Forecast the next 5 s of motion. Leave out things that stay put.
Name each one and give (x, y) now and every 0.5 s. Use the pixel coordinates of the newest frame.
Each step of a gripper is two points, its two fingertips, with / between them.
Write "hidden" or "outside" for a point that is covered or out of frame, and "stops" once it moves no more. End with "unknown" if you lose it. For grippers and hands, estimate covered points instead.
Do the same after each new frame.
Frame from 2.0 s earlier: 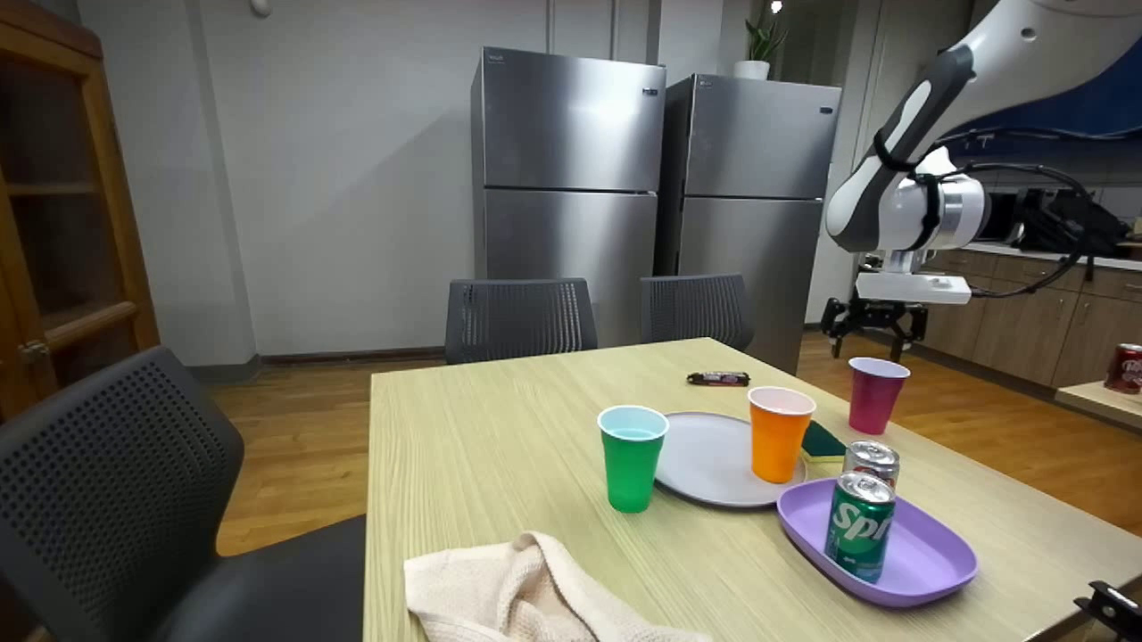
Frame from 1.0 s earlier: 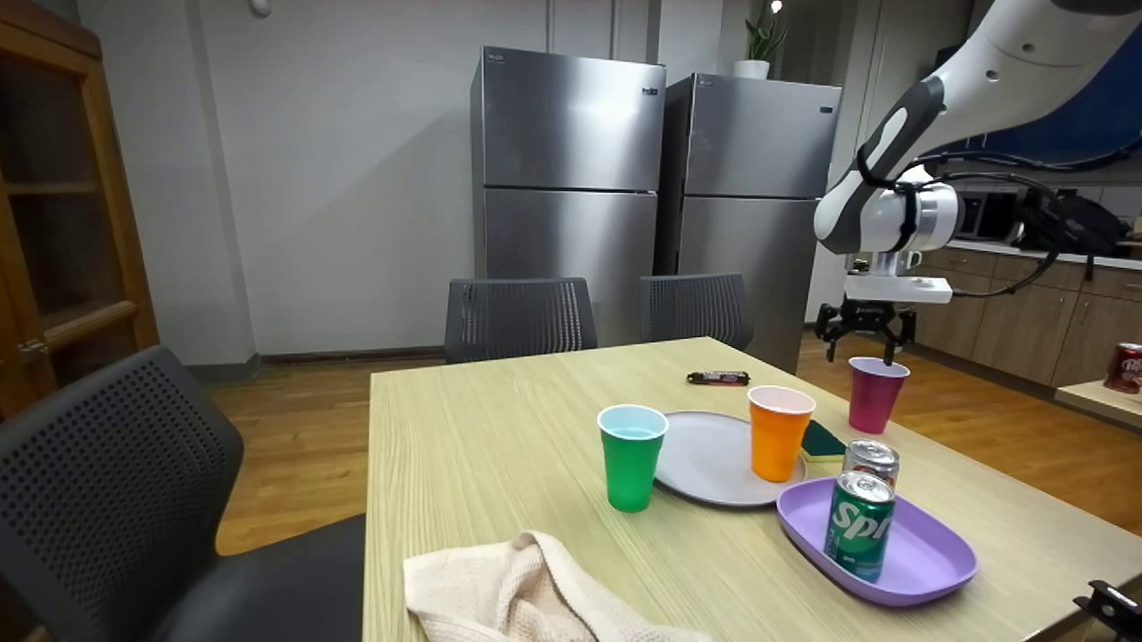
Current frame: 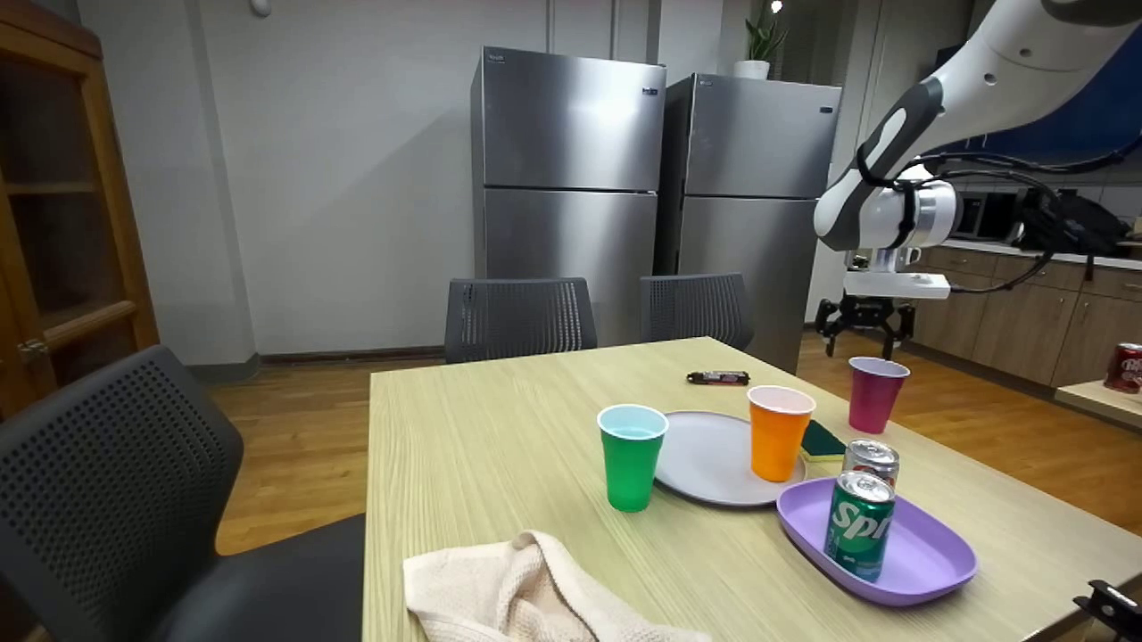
purple plastic cup: (874, 394) (874, 394) (873, 394) (872, 394) (867, 389) (840, 368) (808, 350) (777, 345) (755, 350) (745, 361) (734, 376)
gripper: (885, 359)/(833, 357) (883, 374)/(831, 372) (871, 387)/(833, 386) (852, 399)/(845, 399) (847, 391)/(846, 391) (824, 372)/(823, 372) (789, 353)/(789, 353) (759, 351)/(758, 351) (738, 357)/(737, 357) (729, 368)/(728, 368) (716, 386)/(715, 387)

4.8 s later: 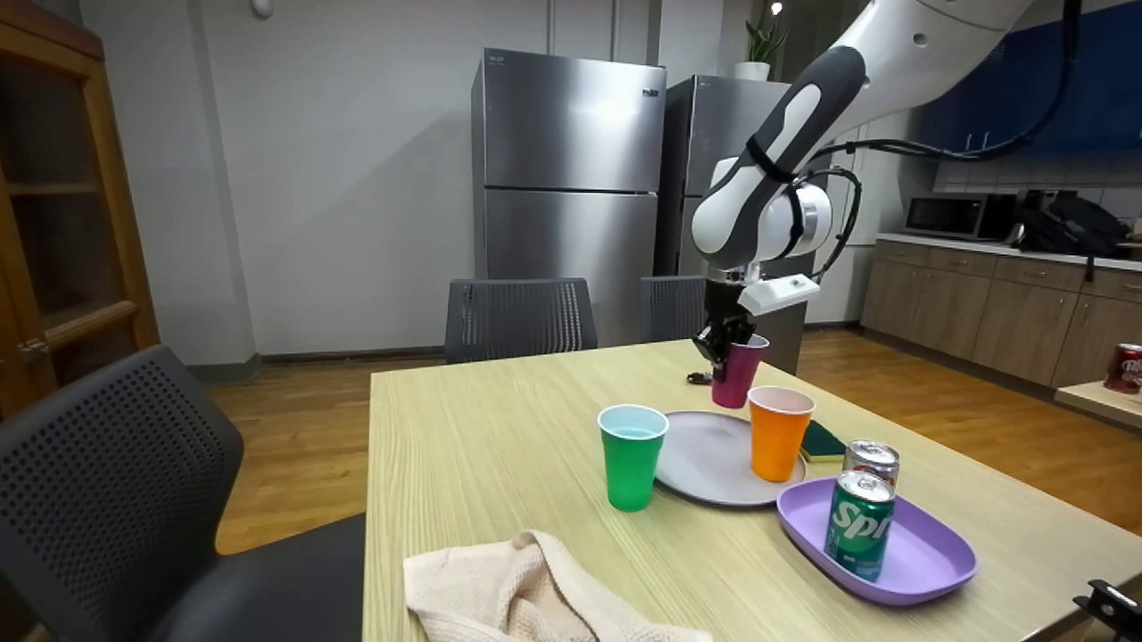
purple plastic cup: (737, 371) (730, 383) (732, 395) (734, 403) stops
gripper: (720, 380)/(720, 380) (714, 395)/(714, 395) (717, 409)/(716, 409) (722, 407)/(712, 413) (730, 382)/(702, 398) (732, 356)/(700, 371) (730, 341)/(701, 355) (730, 342)/(701, 356) (720, 327)/(692, 343) (682, 291)/(654, 308) (657, 294)/(630, 311)

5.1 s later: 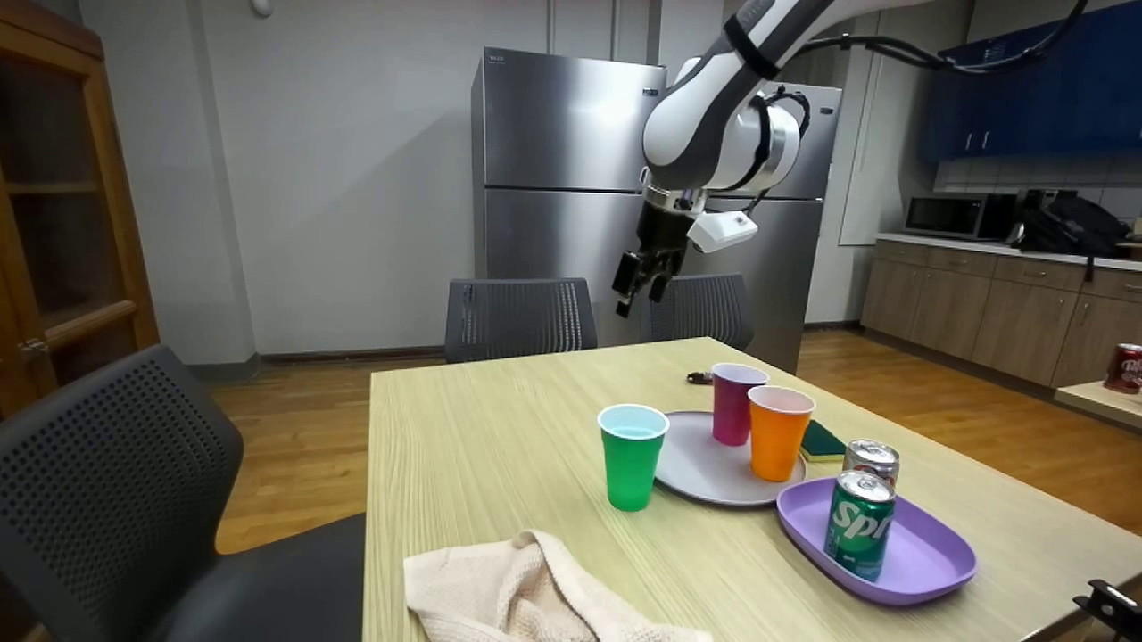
gripper: (651, 301)/(624, 317) (642, 315)/(617, 330) (640, 331)/(620, 346) (649, 349)/(634, 364) (655, 363)/(643, 382) (651, 381)/(638, 404) (648, 390)/(633, 414) (645, 398)/(628, 423) (643, 409)/(627, 433) (636, 420)/(629, 430) (626, 422)/(625, 424)

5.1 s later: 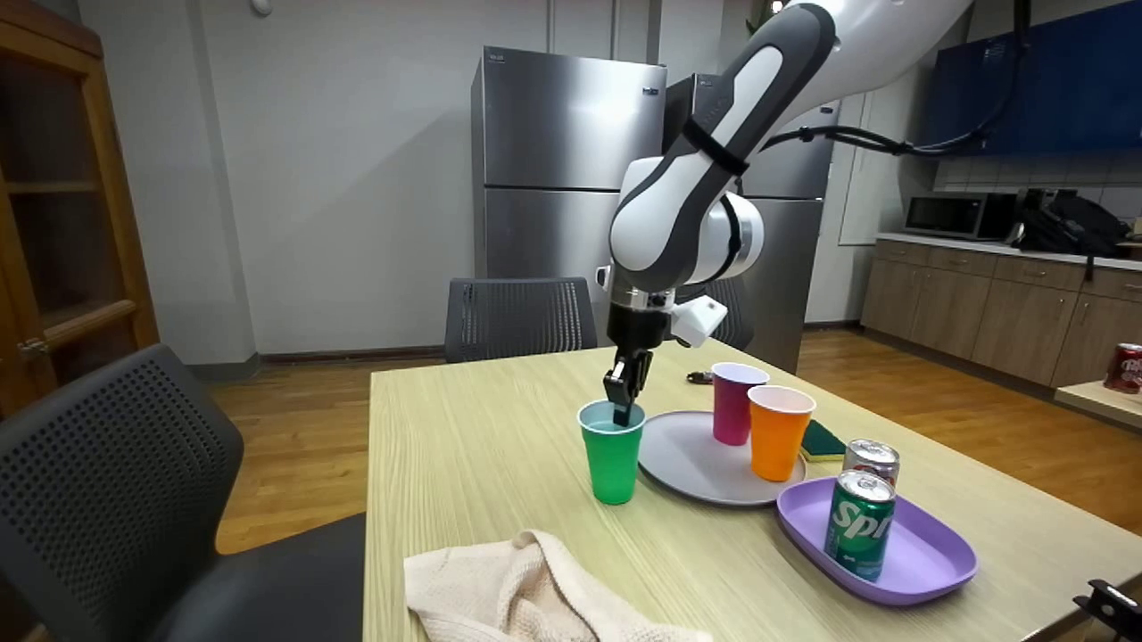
green plastic cup: (612, 451) (620, 426) (627, 400) (639, 383) (664, 397) (677, 417) (688, 431) stops
gripper: (622, 422)/(621, 424) (604, 393)/(602, 394) (620, 362)/(619, 363) (645, 357)/(645, 359) (664, 372)/(664, 374) (672, 391)/(673, 392) (683, 405)/(684, 407) (684, 408)/(687, 412) (679, 391)/(691, 410) (677, 363)/(691, 385) (686, 334)/(699, 353)

